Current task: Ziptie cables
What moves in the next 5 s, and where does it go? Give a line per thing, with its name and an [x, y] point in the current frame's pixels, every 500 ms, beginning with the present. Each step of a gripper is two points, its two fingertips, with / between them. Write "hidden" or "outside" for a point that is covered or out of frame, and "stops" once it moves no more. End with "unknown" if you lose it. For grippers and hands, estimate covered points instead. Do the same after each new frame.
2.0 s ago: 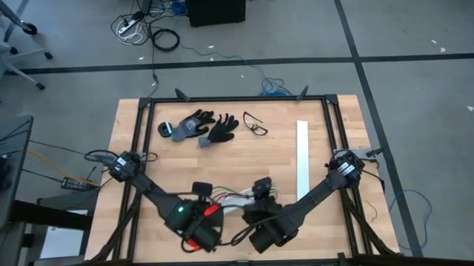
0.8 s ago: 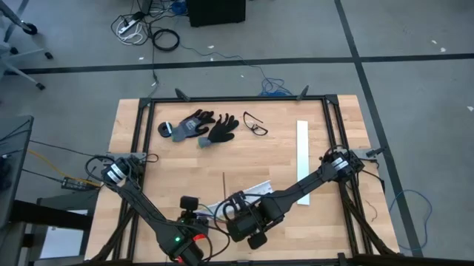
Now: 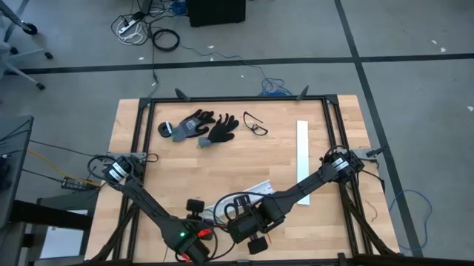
multicolored wire bundle with zip ties: [227, 222] [227, 223] [225, 226] [225, 226] [225, 227] [224, 222] [224, 216] [225, 213] [225, 210] stops
robot's left gripper: [198, 222]/[198, 222] [200, 220]/[199, 226] [197, 216]/[196, 226] [199, 215]/[197, 225] [196, 214]/[195, 223] [192, 214]/[192, 224] [188, 211]/[190, 220] [188, 207]/[190, 216] [195, 208]/[197, 217] [208, 215]/[210, 224] [207, 215]/[210, 225]
robot's right gripper: [242, 229]/[241, 229] [245, 234]/[245, 234] [245, 234]/[245, 234] [247, 237]/[247, 237] [248, 238]/[248, 238] [248, 221]/[248, 221] [247, 212]/[247, 212] [253, 204]/[253, 204] [252, 203]/[253, 203] [246, 199]/[247, 192] [251, 182]/[252, 172]

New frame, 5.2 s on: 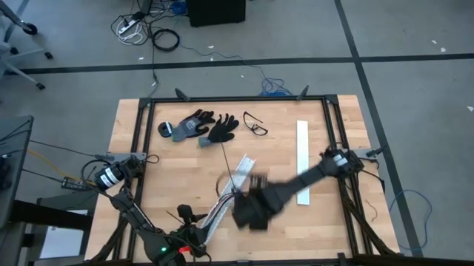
white slotted cable duct: [226, 200] [227, 199] [230, 197] [229, 197] [225, 198] [223, 199] [222, 202] [217, 208] [213, 210] stops
multicolored wire bundle with zip ties: [226, 206] [227, 205] [233, 200] [230, 197] [226, 195] [224, 197] [221, 202] [217, 207] stops
robot's left gripper: [208, 214]/[211, 223] [216, 214]/[218, 222] [223, 214]/[224, 222] [221, 218]/[222, 226] [220, 220]/[220, 228] [216, 225]/[215, 233] [211, 231]/[210, 240] [206, 242]/[204, 251] stops
robot's right gripper: [254, 202]/[254, 192] [247, 207]/[247, 207] [257, 189]/[257, 189] [246, 173]/[246, 173] [238, 177]/[238, 177] [238, 177]/[238, 177] [248, 201]/[248, 201] [249, 182]/[249, 182] [235, 169]/[235, 169] [230, 160]/[230, 160] [234, 176]/[234, 176]

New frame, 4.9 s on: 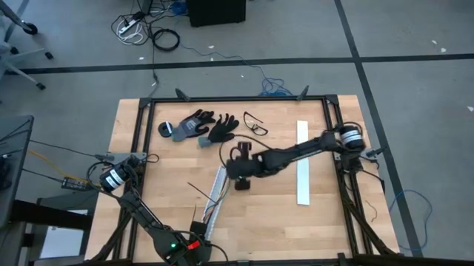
white slotted cable duct: [213, 211] [213, 211] [213, 211] [212, 210] [212, 210] [212, 211] [218, 202] stops
robot's left gripper: [203, 245]/[201, 254] [204, 245]/[201, 254] [204, 245]/[201, 254] [204, 245]/[202, 253] [201, 234]/[199, 242] [196, 220]/[192, 227] [203, 214]/[200, 220] [196, 209]/[198, 217] [196, 209]/[198, 217] [196, 209]/[199, 217] [207, 215]/[209, 223]
robot's right gripper: [232, 163]/[232, 163] [232, 194]/[232, 194] [226, 183]/[226, 183] [224, 179]/[224, 179] [233, 170]/[233, 170] [239, 193]/[239, 193] [243, 191]/[243, 191] [242, 202]/[242, 202] [246, 184]/[246, 184] [246, 175]/[246, 175] [244, 168]/[244, 168]

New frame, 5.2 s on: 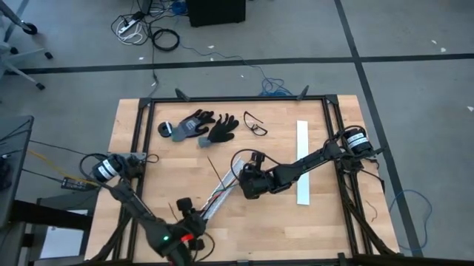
white slotted cable duct: [217, 199] [218, 201] [218, 203] [217, 206] [218, 208] [219, 209] [220, 209] [220, 209] [219, 210] [217, 212] [216, 213]
multicolored wire bundle with zip ties: [217, 198] [218, 199] [218, 201] [220, 206] [223, 209] [224, 210] [224, 210] [223, 210] [222, 210] [220, 211] [219, 212]
robot's left gripper: [206, 210]/[208, 218] [209, 208]/[211, 215] [211, 210]/[211, 210] [205, 224]/[205, 224] [207, 221]/[207, 221] [208, 222]/[208, 222] [208, 224]/[208, 224] [207, 230]/[207, 230] [207, 230]/[207, 230] [205, 233]/[205, 233] [204, 234]/[204, 234]
robot's right gripper: [243, 169]/[243, 169] [241, 175]/[241, 175] [241, 175]/[241, 175] [243, 188]/[243, 188] [254, 205]/[254, 205] [252, 208]/[252, 208] [258, 190]/[258, 190] [255, 184]/[255, 184] [252, 180]/[252, 180] [247, 179]/[247, 179] [245, 181]/[245, 181]

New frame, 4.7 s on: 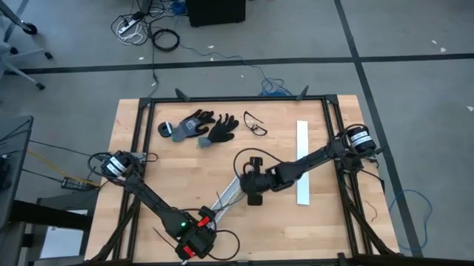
robot's left gripper: [204, 234]/[204, 234] [204, 234]/[204, 234] [204, 234]/[204, 234] [204, 234]/[204, 234] [205, 235]/[205, 235] [206, 235]/[206, 235] [207, 236]/[207, 236] [206, 237]/[206, 237] [206, 237]/[206, 237] [206, 241]/[206, 241] [205, 244]/[205, 244]
robot's right gripper: [245, 181]/[245, 181] [248, 179]/[248, 179] [256, 194]/[256, 194] [245, 206]/[245, 206] [246, 222]/[246, 220] [247, 226]/[245, 220] [244, 196]/[244, 196] [243, 190]/[243, 190] [238, 185]/[238, 185] [236, 177]/[236, 177] [233, 167]/[233, 167]

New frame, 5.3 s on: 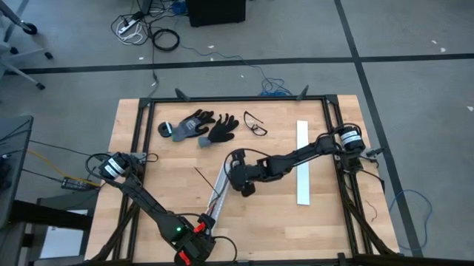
white slotted cable duct: [215, 205] [212, 205] [208, 202] [204, 200] [204, 200] [204, 200] [204, 200] [204, 200] [203, 200] [201, 200] [199, 201]
multicolored wire bundle with zip ties: [215, 203] [212, 201] [208, 199] [204, 199] [204, 199] [204, 199] [204, 199] [203, 199] [202, 199] [200, 199] [198, 199]
robot's left gripper: [205, 244]/[205, 244] [205, 245]/[205, 245] [197, 242]/[197, 242] [186, 235]/[186, 235] [186, 236]/[186, 236] [186, 236]/[186, 236] [187, 236]/[187, 236] [187, 237]/[187, 237] [187, 242]/[187, 242] stops
robot's right gripper: [230, 171]/[230, 171] [226, 169]/[226, 169] [239, 173]/[239, 173] [241, 189]/[240, 188] [231, 182]/[229, 173] [228, 181]/[227, 174] [230, 175]/[230, 173] [228, 167]/[228, 167] [224, 165]/[224, 165] [220, 164]/[220, 164] [213, 163]/[213, 163]

